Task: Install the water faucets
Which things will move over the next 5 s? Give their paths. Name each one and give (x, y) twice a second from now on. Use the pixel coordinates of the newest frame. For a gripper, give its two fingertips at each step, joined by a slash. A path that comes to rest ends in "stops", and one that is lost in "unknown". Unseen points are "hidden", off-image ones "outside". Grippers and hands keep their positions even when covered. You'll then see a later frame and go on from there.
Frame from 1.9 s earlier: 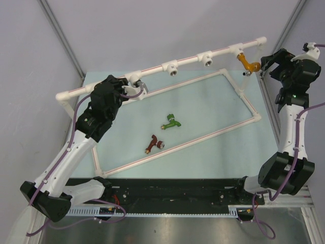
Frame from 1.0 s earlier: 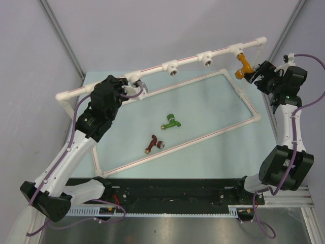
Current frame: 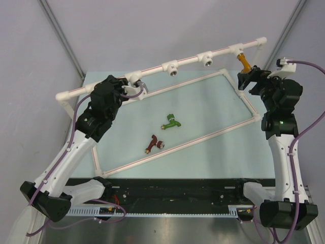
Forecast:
robot's right gripper: (240, 73)/(259, 75) (245, 71)/(262, 74) (241, 67)/(250, 70) (244, 64)/(245, 66) (245, 59)/(245, 68) (238, 64)/(242, 73) (236, 70)/(241, 78) (233, 67)/(236, 75) (239, 63)/(241, 70) (259, 55)/(263, 63) (256, 57)/(267, 65)

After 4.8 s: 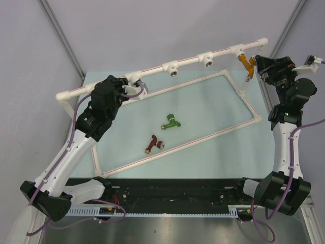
robot's right gripper: (258, 56)/(268, 64) (251, 58)/(263, 64) (256, 64)/(268, 73) (246, 79)/(256, 88) (244, 78)/(258, 84) (239, 70)/(253, 73) (236, 69)/(240, 71) (239, 61)/(239, 68) (243, 56)/(240, 66) (243, 60)/(242, 72) (248, 70)/(257, 79)

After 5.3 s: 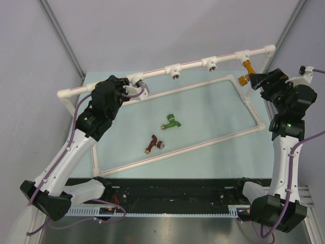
robot's right gripper: (251, 74)/(263, 83) (237, 81)/(249, 87) (230, 76)/(238, 82) (236, 70)/(242, 76) (257, 61)/(266, 68) (258, 67)/(272, 74) (262, 71)/(275, 82) (254, 83)/(266, 95) (262, 78)/(278, 86) (247, 76)/(264, 78) (242, 78)/(256, 80)

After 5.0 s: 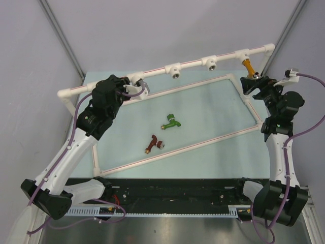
robot's right gripper: (242, 78)/(256, 80) (240, 81)/(243, 81) (241, 79)/(241, 79) (256, 70)/(267, 72) (259, 68)/(267, 72) (263, 69)/(264, 69) (265, 68)/(265, 72) (268, 68)/(280, 74) (257, 71)/(275, 70) (247, 75)/(265, 72) (246, 75)/(260, 72)

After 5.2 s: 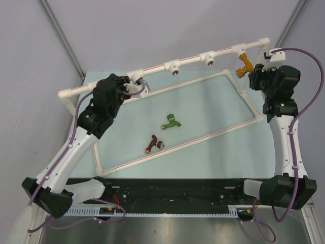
orange faucet: (246, 67) (246, 67) (246, 67) (246, 67) (247, 66) (247, 66) (247, 66) (247, 66) (249, 66) (253, 68) (255, 69)
white pipe frame with sockets: (164, 104) (164, 104) (164, 104) (164, 104) (164, 104) (164, 104) (164, 104) (164, 104) (166, 104) (170, 105) (172, 105)
robot's left gripper: (115, 76)/(118, 81) (115, 76)/(118, 81) (115, 76)/(118, 81) (115, 76)/(118, 81) (115, 76)/(118, 81) (115, 76)/(118, 81) (115, 76)/(118, 81) (115, 76)/(118, 81) (116, 76)/(119, 81) (123, 76)/(126, 81) (122, 76)/(125, 81)
robot's right gripper: (249, 74)/(254, 74) (247, 73)/(247, 73) (244, 62)/(254, 63) (227, 72)/(249, 63) (227, 80)/(244, 67) (235, 73)/(251, 61) (238, 75)/(254, 63) (239, 74)/(252, 65) (238, 72)/(254, 65) (251, 66)/(268, 66) (258, 59)/(283, 59)

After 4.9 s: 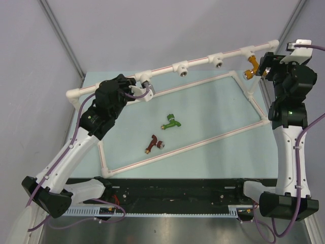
robot's right gripper: (263, 58)/(286, 59) (238, 73)/(260, 64) (244, 76)/(261, 63) (246, 75)/(261, 63) (247, 75)/(266, 65) (250, 66)/(275, 63) (272, 54)/(300, 56) (239, 68)/(262, 57) (247, 72)/(265, 61) (255, 65)/(264, 62) (269, 59)/(282, 60)

